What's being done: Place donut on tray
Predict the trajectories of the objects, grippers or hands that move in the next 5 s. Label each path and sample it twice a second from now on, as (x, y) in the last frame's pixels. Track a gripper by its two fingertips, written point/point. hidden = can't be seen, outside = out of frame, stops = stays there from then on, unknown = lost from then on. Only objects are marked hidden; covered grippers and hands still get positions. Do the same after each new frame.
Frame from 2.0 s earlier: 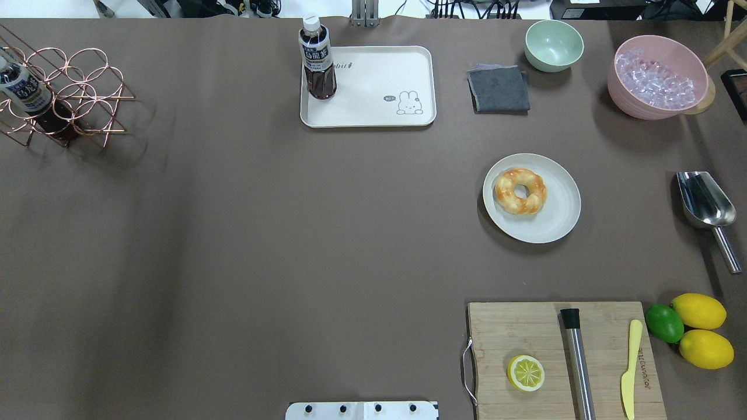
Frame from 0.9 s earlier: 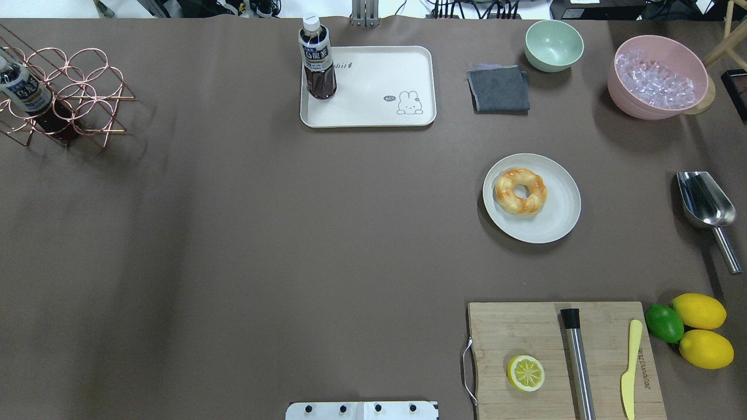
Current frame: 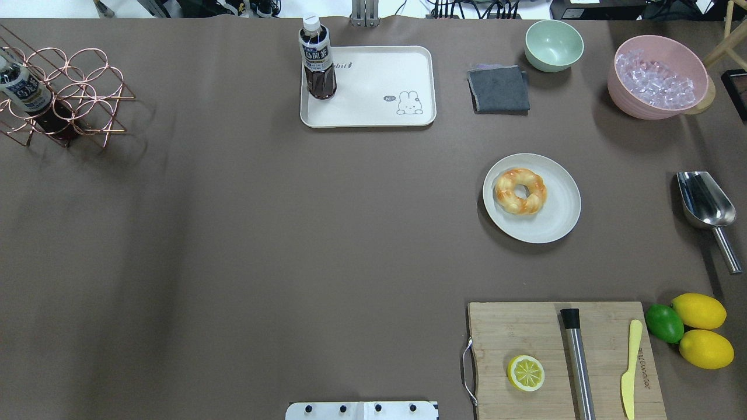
white round plate: (532, 198) (532, 198) (532, 198) (532, 198) (532, 198) (532, 198) (532, 198) (532, 198) (532, 198) (527, 197) (513, 191)
golden glazed donut: (519, 191) (519, 191) (519, 191) (519, 191) (519, 191) (519, 191) (519, 191) (519, 191) (519, 191) (515, 191) (503, 185)
robot's right gripper: outside outside outside (722, 150)/outside (608, 164)/(653, 170) (580, 186)/(620, 193) (565, 196)/(598, 204) (561, 202)/(590, 210) (562, 207)/(586, 214) (568, 210)/(572, 212) (559, 205)/(560, 206)

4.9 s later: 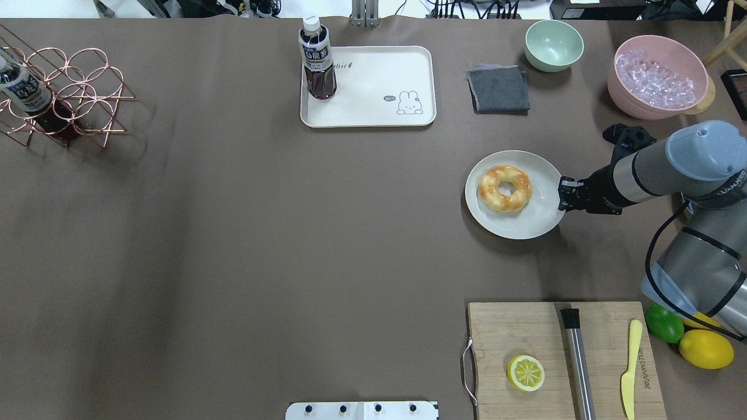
white round plate: (516, 195) (501, 171) (452, 113) (414, 79) (394, 71) (385, 69) (380, 72) stops
golden glazed donut: (505, 189) (490, 165) (445, 108) (410, 74) (392, 66) (383, 65) (377, 67) stops
robot's right gripper: (561, 207)/(562, 207) (547, 187)/(549, 188) (499, 134)/(500, 135) (451, 102)/(452, 103) (431, 96)/(432, 97) (417, 96)/(417, 97) (410, 98)/(411, 99) (402, 89)/(416, 104) (406, 71)/(435, 100) (458, 80)/(494, 106) (578, 95)/(620, 116)

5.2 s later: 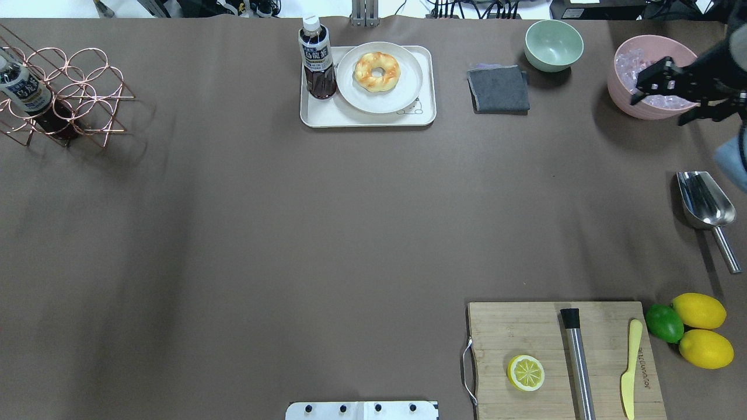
robot's right gripper: (635, 103)/(679, 121) outside outside outside outside outside stops

